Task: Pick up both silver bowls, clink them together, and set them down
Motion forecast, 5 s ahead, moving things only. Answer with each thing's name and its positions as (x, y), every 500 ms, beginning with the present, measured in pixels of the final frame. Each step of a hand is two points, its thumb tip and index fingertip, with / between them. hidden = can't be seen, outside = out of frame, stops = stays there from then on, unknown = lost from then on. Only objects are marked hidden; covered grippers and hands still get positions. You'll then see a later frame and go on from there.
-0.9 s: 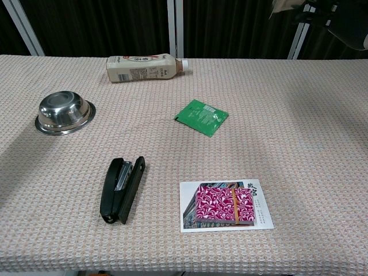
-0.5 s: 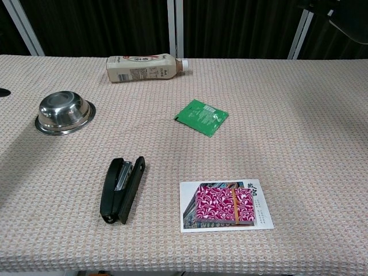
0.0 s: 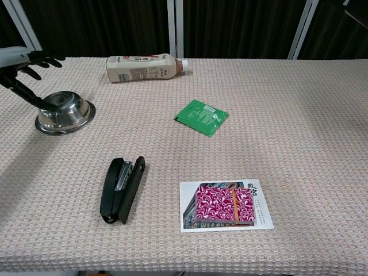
silver metal bowl: (65, 113) (65, 113) (64, 114) (69, 79) (89, 12) (146, 6) (155, 3) (153, 2) (148, 1) (144, 1) (136, 1)
silver metal bowl: hidden hidden hidden (291, 1) (266, 21) (217, 9) (183, 5) (179, 3) (176, 2) (190, 1) (188, 1)
left robot hand: (58, 109)/(66, 58) (60, 123)/(79, 78) (61, 124)/(78, 94) (69, 87)/(74, 56) (78, 0)/(78, 0) (137, 0)/(133, 0) (151, 0)/(147, 0) (148, 0)/(145, 0) (144, 0)/(141, 0) (138, 0)/(134, 0) (127, 0)/(123, 0)
right robot hand: outside (305, 0)/(312, 0) (305, 0)/(312, 0) (302, 0)/(311, 0) (275, 5)/(286, 0) (229, 0)/(237, 0) (190, 0)/(198, 0) (186, 0)/(195, 0) (183, 0)/(191, 0) (196, 0)/(205, 0) (193, 0)/(202, 0)

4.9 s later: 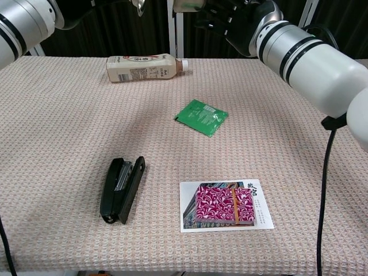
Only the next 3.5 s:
silver metal bowl: (136, 1) (136, 1) (135, 1) (120, 1) (59, 44) (41, 72) (56, 97) (70, 107)
silver metal bowl: (189, 1) (187, 1) (183, 1) (191, 1) (290, 31) (313, 79) (311, 112) (304, 121)
left robot hand: (128, 0)/(124, 0) (126, 0)/(122, 0) (124, 0)/(121, 0) (112, 0)/(108, 0) (56, 49)/(55, 18) (39, 82)/(46, 47) (35, 97)/(46, 49) outside
right robot hand: (193, 0)/(202, 0) (192, 0)/(201, 0) (188, 0)/(197, 0) (195, 0)/(204, 0) (286, 36)/(306, 15) (313, 90)/(320, 54) (326, 113)/(327, 66) (346, 108)/(352, 61)

